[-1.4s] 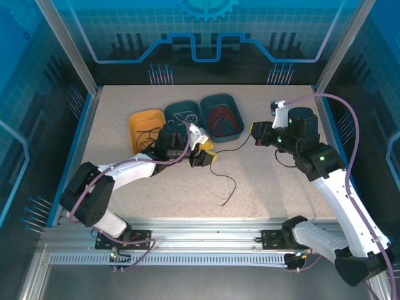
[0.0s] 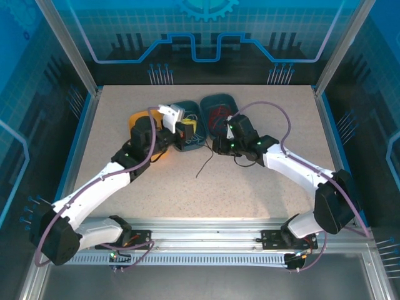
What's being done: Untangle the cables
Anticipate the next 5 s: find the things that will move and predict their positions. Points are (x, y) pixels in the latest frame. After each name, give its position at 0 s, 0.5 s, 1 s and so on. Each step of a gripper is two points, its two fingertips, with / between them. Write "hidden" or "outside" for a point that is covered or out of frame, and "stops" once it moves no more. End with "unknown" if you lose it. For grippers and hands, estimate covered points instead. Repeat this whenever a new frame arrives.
black cable: (205, 152) (170, 131) (154, 114) (144, 110) (144, 124) (145, 130) stops
robot's left gripper: (195, 123)/(195, 123) (156, 106)/(156, 106) (139, 100)/(139, 100) (135, 112)/(135, 112) (131, 126)/(131, 126) (138, 136)/(138, 136) (142, 140)/(142, 140) (135, 138)/(147, 137) (128, 135)/(150, 133) (123, 136)/(141, 129) (126, 135)/(146, 128)
robot's right gripper: (214, 146)/(218, 146) (232, 129)/(246, 130) (244, 138)/(260, 140) (243, 141)/(258, 143) (242, 142)/(258, 144) (242, 142)/(258, 145) (243, 144)/(258, 146) (243, 144)/(258, 146) (243, 144)/(258, 146) (243, 144)/(259, 146) (251, 140)/(272, 146)

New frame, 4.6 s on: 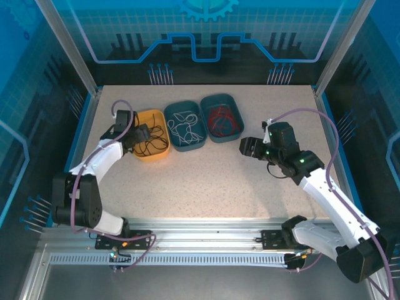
robot's left gripper: (125, 138)/(143, 132) (123, 132)/(144, 124) (110, 138)/(133, 131) (112, 146)/(134, 141) (124, 148)/(145, 147) (130, 146)/(151, 146) (135, 136)/(154, 139) stops
robot's right gripper: (243, 144)/(259, 146) (256, 141)/(278, 147) (264, 151)/(288, 153) (266, 155)/(290, 154) (266, 152)/(290, 150) (264, 150)/(287, 147) (260, 147)/(282, 144) (262, 141)/(283, 139) (257, 141)/(277, 137) stops

